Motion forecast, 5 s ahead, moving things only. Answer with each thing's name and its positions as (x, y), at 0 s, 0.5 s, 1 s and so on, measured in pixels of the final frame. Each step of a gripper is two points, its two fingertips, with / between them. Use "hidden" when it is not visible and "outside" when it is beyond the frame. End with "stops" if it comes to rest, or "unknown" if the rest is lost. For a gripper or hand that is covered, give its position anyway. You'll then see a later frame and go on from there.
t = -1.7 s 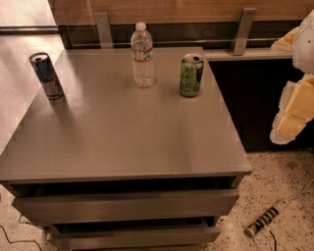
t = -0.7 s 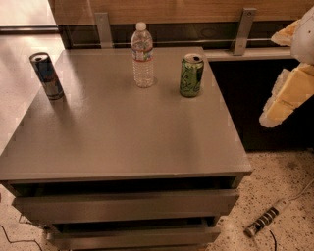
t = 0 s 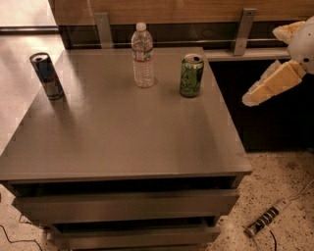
green soda can: (191, 76) (191, 76) (191, 76) (191, 76) (191, 76) (191, 76) (191, 76) (191, 75) (190, 75) (189, 74) (186, 71)
robot gripper: (248, 100)/(275, 32) (231, 91)/(263, 38) (223, 87)/(258, 40) (220, 85)/(253, 43) (209, 87)/(240, 52) (198, 87)/(225, 54) (189, 84)/(212, 54) (183, 80)/(202, 54) (181, 77)/(198, 55) (180, 75)/(194, 56) (176, 71)/(189, 54)

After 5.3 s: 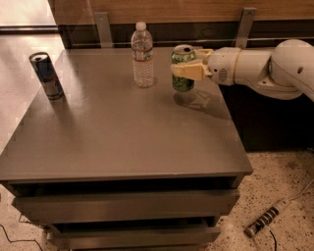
green soda can: (184, 68) (168, 75) (146, 80) (127, 83) (111, 83) (101, 84) (91, 86) (84, 87) (77, 86) (74, 87) (71, 87)
robot gripper: (173, 69)/(186, 51) (156, 76)/(171, 57) (134, 82)/(150, 61) (114, 86)/(131, 63) (98, 86)/(114, 64) (89, 87)/(104, 65) (79, 89)/(95, 66) (71, 89)/(86, 67) (65, 88)/(78, 67) (62, 89)/(76, 67) (59, 89)/(73, 68)

